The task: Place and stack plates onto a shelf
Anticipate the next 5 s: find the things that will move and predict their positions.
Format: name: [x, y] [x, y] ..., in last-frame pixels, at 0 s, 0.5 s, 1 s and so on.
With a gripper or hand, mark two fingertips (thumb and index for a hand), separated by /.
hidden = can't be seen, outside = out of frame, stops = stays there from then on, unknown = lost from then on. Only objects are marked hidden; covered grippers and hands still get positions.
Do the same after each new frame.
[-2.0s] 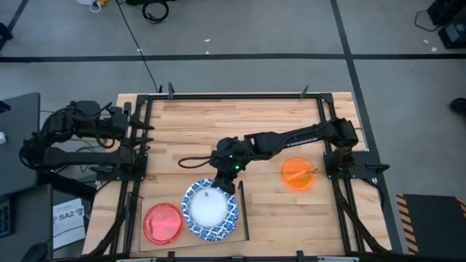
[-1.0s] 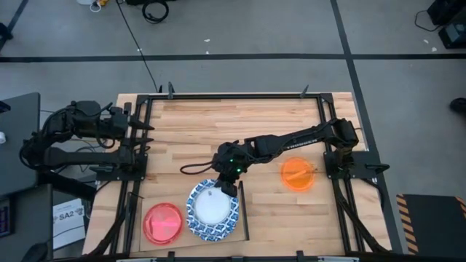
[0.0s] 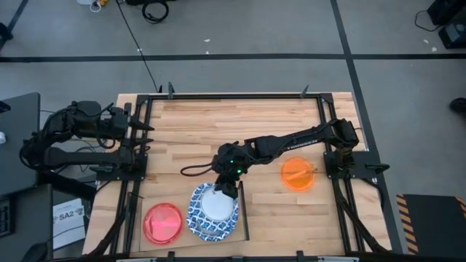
robot's left gripper: [156, 130]/[155, 140] [156, 130]/[155, 140] [156, 130]/[155, 140] [156, 130]/[155, 140] [156, 130]/[155, 140] [156, 130]/[155, 140] [156, 130]/[155, 140] [156, 130]/[155, 140] [156, 130]/[155, 140] [156, 128]/[155, 139] [168, 126]/[168, 136]
robot's right gripper: [215, 191]/[216, 186] [215, 191]/[215, 186] [215, 188]/[216, 188] [216, 190]/[216, 190] [215, 196]/[215, 196] [213, 197]/[213, 194] [211, 194]/[211, 186] [212, 180]/[211, 174] [228, 156]/[227, 148] [252, 150]/[251, 141] [270, 154]/[271, 146]

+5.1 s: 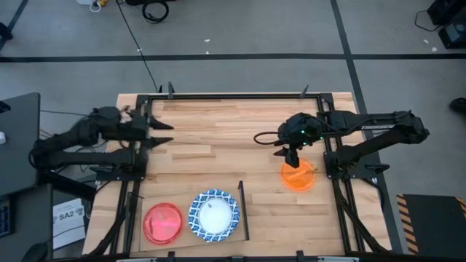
orange plastic plate: [298, 174] [298, 174] [298, 174] [298, 174] [297, 173] [296, 173] [293, 171] [286, 170] [271, 159] [253, 143] [238, 123]
robot's left gripper: [174, 128]/[174, 138] [184, 137]/[184, 146] [184, 135]/[184, 144] [184, 135]/[184, 144] [184, 135]/[184, 144] [184, 135]/[184, 144] [184, 135]/[184, 144] [184, 135]/[184, 144] [184, 135]/[184, 144] [184, 135]/[184, 144] [183, 120]/[186, 128]
robot's right gripper: [273, 155]/[274, 146] [285, 160]/[286, 153] [292, 161]/[294, 153] [293, 157]/[296, 151] [294, 162]/[297, 156] [295, 161]/[297, 157] [296, 160]/[296, 159] [293, 158]/[293, 158] [281, 149]/[281, 149] [263, 133]/[263, 133] [252, 115]/[252, 115]

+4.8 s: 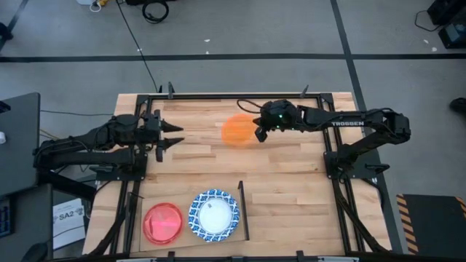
orange plastic plate: [240, 130] [235, 113] [233, 107] [231, 101] [229, 99] [225, 100] [226, 98] [226, 98] [226, 100] [226, 102] [226, 104]
robot's left gripper: [184, 130]/[185, 139] [190, 114]/[194, 122] [204, 110]/[208, 117] [208, 105]/[213, 111] [206, 102]/[211, 107] [206, 101]/[211, 106] [205, 101]/[208, 104] stops
robot's right gripper: [254, 122]/[254, 122] [251, 105]/[251, 105] [250, 101]/[250, 101] [249, 97]/[249, 97] [247, 94]/[247, 94] [244, 95]/[244, 95] [244, 94]/[244, 94] [243, 95]/[244, 94] [242, 96]/[243, 96] [239, 99]/[243, 96] [235, 108]/[239, 101]

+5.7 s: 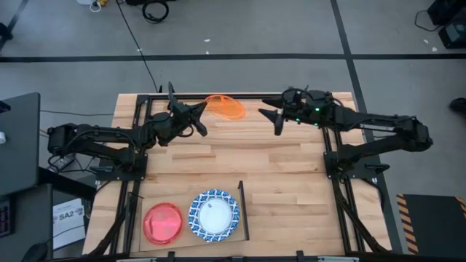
orange plastic plate: [225, 107] [220, 129] [215, 151] [206, 176] [179, 206] [165, 219] [161, 223] stops
robot's left gripper: [207, 103]/[207, 103] [208, 107]/[208, 107] [211, 124]/[211, 124] [198, 162]/[198, 162] [174, 190]/[174, 191] [161, 202]/[161, 202] [156, 204]/[156, 205] [156, 206]/[156, 207] [156, 206]/[156, 206] [158, 203]/[158, 206] [158, 202]/[158, 207]
robot's right gripper: [257, 109]/[261, 101] [277, 110]/[280, 101] [279, 115]/[283, 107] stops

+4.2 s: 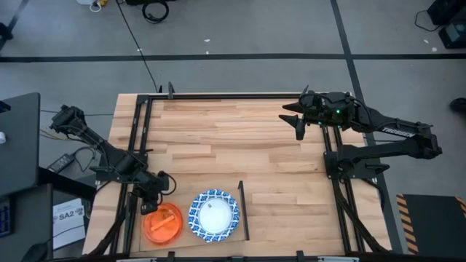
robot's left gripper: [156, 205]/[156, 206] [158, 202]/[158, 207] [156, 205]/[156, 209] [167, 206]/[166, 211] [196, 183]/[194, 189] [207, 156]/[206, 162] [189, 140]/[188, 147] [169, 136]/[169, 143] [172, 142]/[172, 148] stops
robot's right gripper: [279, 116]/[282, 108] [279, 116]/[282, 108] [279, 116]/[282, 108] [274, 116]/[278, 108] [258, 115]/[262, 107] [248, 117]/[251, 109] [255, 115]/[257, 106] [278, 116]/[279, 107] [295, 123]/[295, 114] [306, 133]/[305, 123] [303, 137]/[302, 128]

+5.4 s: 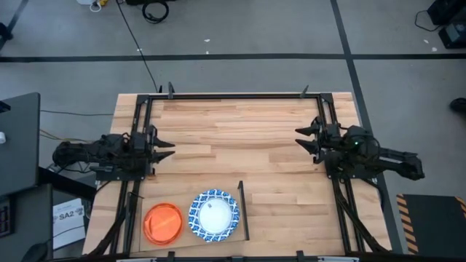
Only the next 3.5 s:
human hand: outside outside outside outside outside outside [12, 258]/[23, 250] [21, 261]/[28, 253]
robot's left gripper: [175, 145]/[175, 151] [178, 148]/[178, 154] [182, 151]/[182, 157] stops

